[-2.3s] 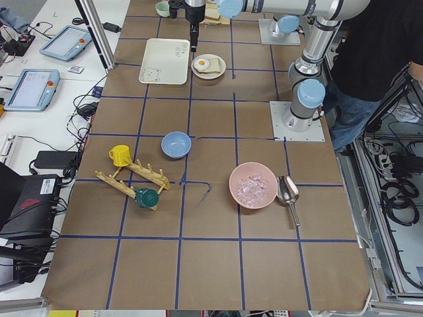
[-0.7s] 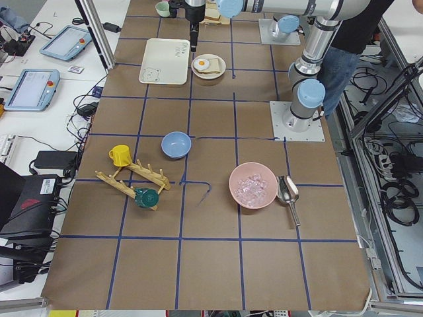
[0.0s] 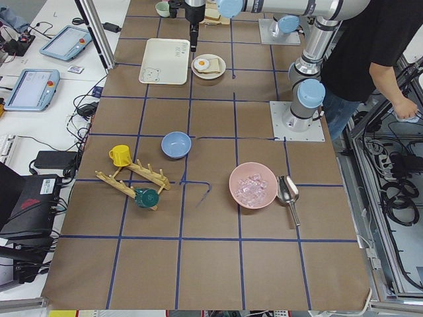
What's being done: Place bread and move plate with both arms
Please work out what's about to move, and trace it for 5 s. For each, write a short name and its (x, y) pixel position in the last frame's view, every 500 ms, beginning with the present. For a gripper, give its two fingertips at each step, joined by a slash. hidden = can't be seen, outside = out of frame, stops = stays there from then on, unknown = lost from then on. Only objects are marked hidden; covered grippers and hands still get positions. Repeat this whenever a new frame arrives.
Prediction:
robot's right gripper: outside outside outside outside outside outside outside (197, 8)/(204, 0) (200, 15)/(206, 8) (201, 17)/(207, 10) (204, 16)/(207, 13)

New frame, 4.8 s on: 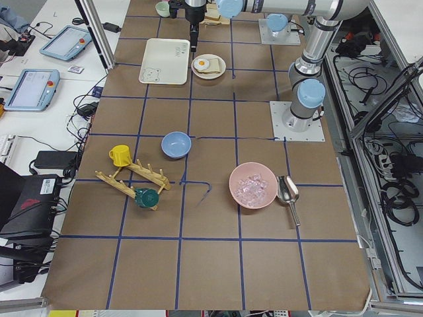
slice of bread: (211, 12) (211, 11) (211, 11) (211, 10) (211, 8) (211, 7) (211, 4) (211, 6) (211, 15) (208, 30) (210, 39)
robot's right gripper: (203, 17)/(207, 11) (204, 16)/(207, 13) (206, 14)/(207, 12) (207, 11)/(207, 10) (206, 3)/(206, 3) outside outside outside (208, 2)/(208, 2) (208, 19)/(208, 19) (213, 30)/(213, 30)

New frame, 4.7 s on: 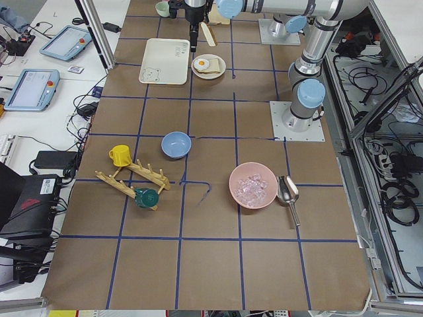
slice of bread: (208, 34) (211, 42) (214, 49) (213, 52) (211, 54) (208, 57) (204, 61) stops
robot's right gripper: (209, 24)/(210, 24) (214, 32)/(214, 32) (215, 39)/(215, 39) (212, 41)/(212, 41) (207, 45)/(207, 45) (203, 50)/(203, 50) (200, 53)/(204, 51) (193, 43)/(203, 35) (188, 16)/(195, 8) outside outside

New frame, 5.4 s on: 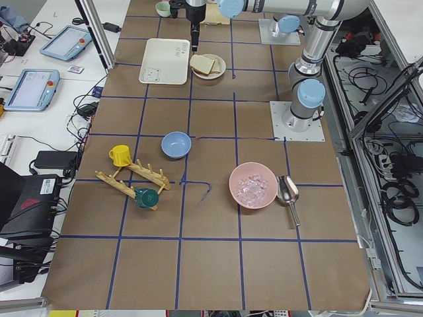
slice of bread: (202, 63) (202, 63) (202, 63) (202, 63) (202, 63) (202, 63) (202, 63) (202, 63) (199, 61) (195, 57) (186, 53)
cream plate with bread and fried egg: (208, 67) (208, 67) (208, 67) (208, 67) (208, 67) (208, 67) (208, 67) (208, 67) (205, 64) (201, 60) (192, 56)
robot's left gripper: (194, 52)/(194, 38) (194, 55)/(193, 41) (196, 64)/(193, 50) (201, 73)/(198, 60) (210, 80)/(207, 67) (212, 84)/(210, 72) (212, 86)/(209, 75) (211, 83)/(210, 79) (210, 80)/(210, 79) (206, 74)/(206, 73) (201, 67)/(201, 66)

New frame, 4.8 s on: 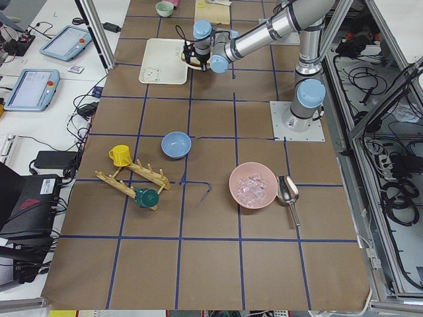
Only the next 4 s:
slice of bread: (192, 55) (176, 49) (163, 47) (159, 55) stops
cream plate with bread and fried egg: (198, 58) (182, 52) (169, 50) (164, 56) stops
robot's left gripper: (204, 70)/(204, 70) (192, 61)/(191, 60) (172, 62)/(172, 62) (167, 69)/(167, 68) (167, 70)/(166, 66) (167, 63)/(167, 50) (176, 50)/(179, 39) (193, 46)/(195, 34) (190, 46)/(193, 33)

